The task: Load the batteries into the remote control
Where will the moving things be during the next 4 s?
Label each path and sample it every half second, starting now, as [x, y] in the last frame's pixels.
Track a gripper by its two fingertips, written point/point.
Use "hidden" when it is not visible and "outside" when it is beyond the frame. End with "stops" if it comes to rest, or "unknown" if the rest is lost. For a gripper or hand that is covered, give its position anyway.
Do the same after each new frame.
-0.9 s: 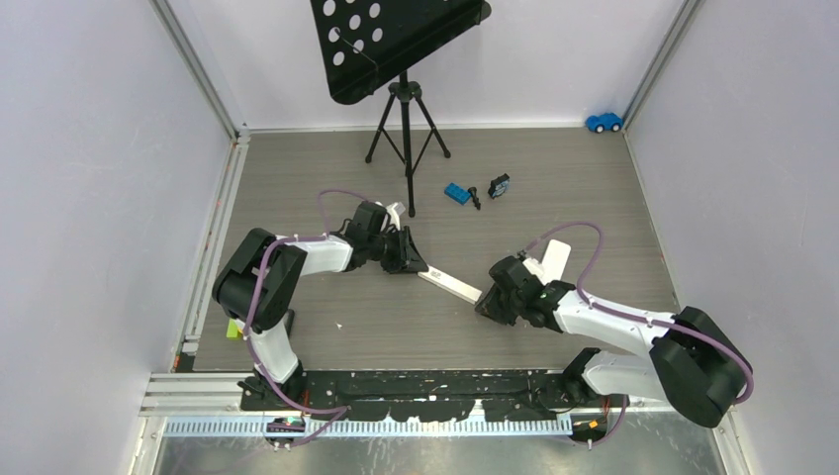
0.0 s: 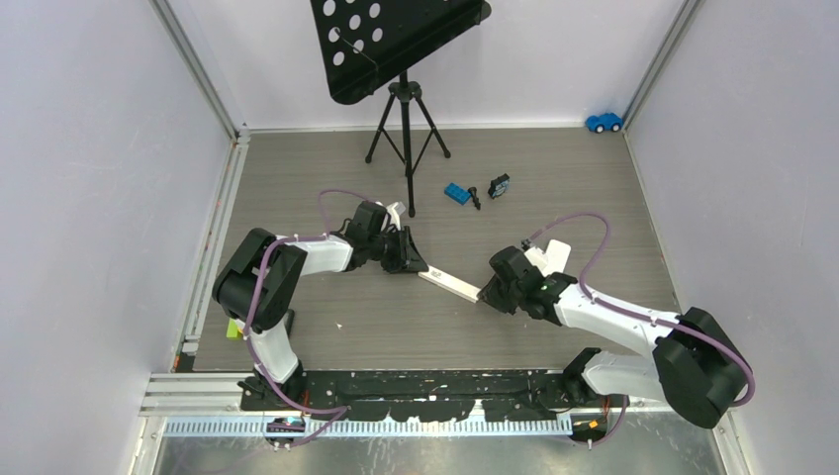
slim white remote control: [450, 283] [448, 281] [446, 277] [446, 277] [446, 277] [481, 267] [516, 257] stops
robot's left gripper: [420, 271]/[426, 270] [421, 270]/[426, 269] [419, 261]/[423, 260] [392, 258]/[417, 254] [347, 246]/[380, 238] [333, 253]/[369, 245] [333, 254]/[369, 247] [323, 256]/[361, 250] [276, 254]/[319, 249]
robot's right gripper: [480, 295]/[485, 298] [479, 295]/[479, 295] [472, 290]/[473, 290] [459, 277]/[486, 282] [438, 283]/[466, 271] [457, 272]/[469, 269] [511, 258]/[525, 262] [512, 241]/[541, 252] [590, 218]/[629, 240]

